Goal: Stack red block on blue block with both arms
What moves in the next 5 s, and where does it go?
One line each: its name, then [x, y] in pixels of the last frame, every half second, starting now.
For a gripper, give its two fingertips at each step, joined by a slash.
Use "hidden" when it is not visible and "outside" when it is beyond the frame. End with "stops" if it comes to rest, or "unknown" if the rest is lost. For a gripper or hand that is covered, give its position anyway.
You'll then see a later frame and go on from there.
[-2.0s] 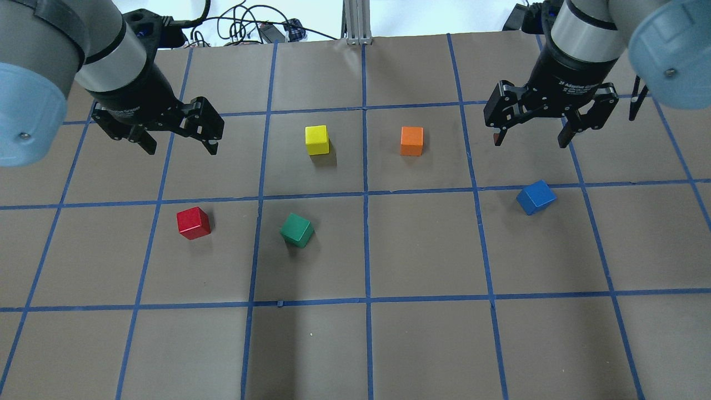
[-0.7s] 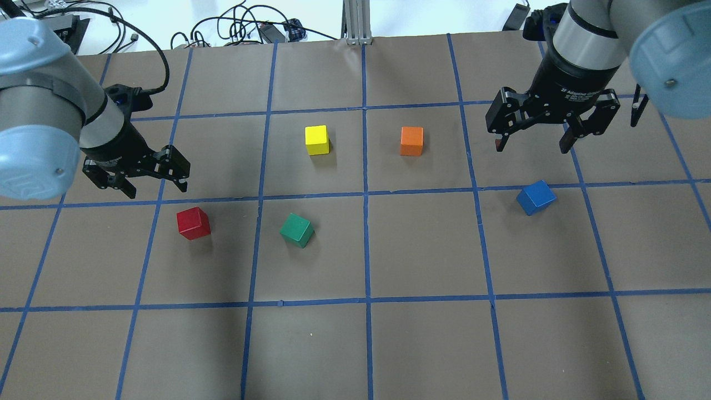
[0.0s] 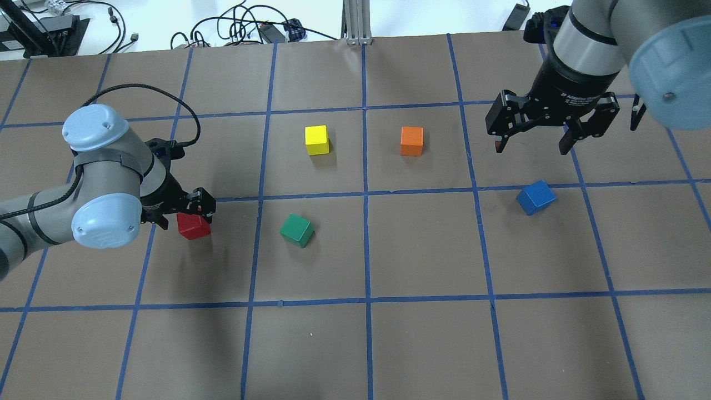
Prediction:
red block: [193, 223] [193, 223] [201, 213] [240, 196] [296, 192] [353, 188] [375, 188] stops
robot's left gripper: [169, 225]/[209, 219] [172, 227]/[209, 221] [182, 216]/[205, 213] [234, 191]/[257, 193] [318, 165]/[343, 165] [363, 181]/[386, 179] [363, 187]/[386, 186] [348, 174]/[385, 171] [301, 135]/[345, 133] [196, 120]/[246, 121] [167, 125]/[222, 125]
robot's right gripper: [500, 148]/[559, 150] [499, 146]/[557, 149] [498, 145]/[556, 148] [499, 144]/[557, 146] [500, 143]/[559, 146] [501, 144]/[560, 147] [501, 145]/[560, 148] [503, 150]/[562, 153] [505, 147]/[564, 150] [486, 130]/[540, 133] [433, 130]/[481, 132]

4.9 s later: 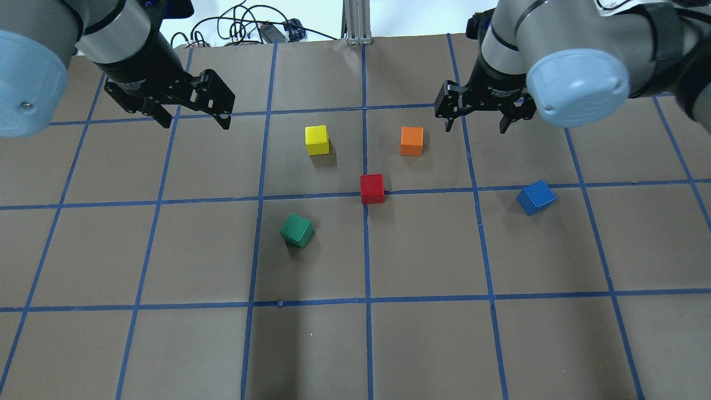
red block: [372, 189] [372, 189] [372, 189] [372, 189] [372, 189] [372, 189] [373, 187] [384, 170] [432, 155] [494, 167] [527, 179]
robot's left gripper: [172, 123]/[226, 124] [159, 130]/[216, 130] [154, 125]/[211, 124] [162, 119]/[219, 117] stops
robot's right gripper: [450, 127]/[500, 129] [400, 142]/[445, 144] [371, 162]/[412, 164] [364, 177]/[403, 177] [358, 183]/[397, 184] [355, 188]/[394, 188] [360, 186]/[387, 186] [366, 168]/[390, 169] [416, 149]/[443, 151] [483, 165]/[510, 164] [515, 180]/[540, 176]

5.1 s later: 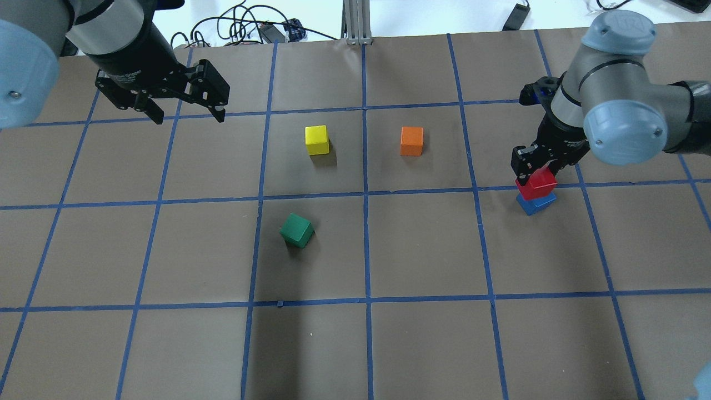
robot's right gripper: [522, 181]/[546, 177] [527, 182]/[550, 176] [534, 188]/[556, 181] [535, 188]/[557, 181] [534, 188]/[556, 181] [530, 186]/[563, 176] [533, 180]/[573, 168] [554, 162]/[605, 159] [536, 151]/[596, 156] [510, 159]/[570, 164] [498, 163]/[558, 166]

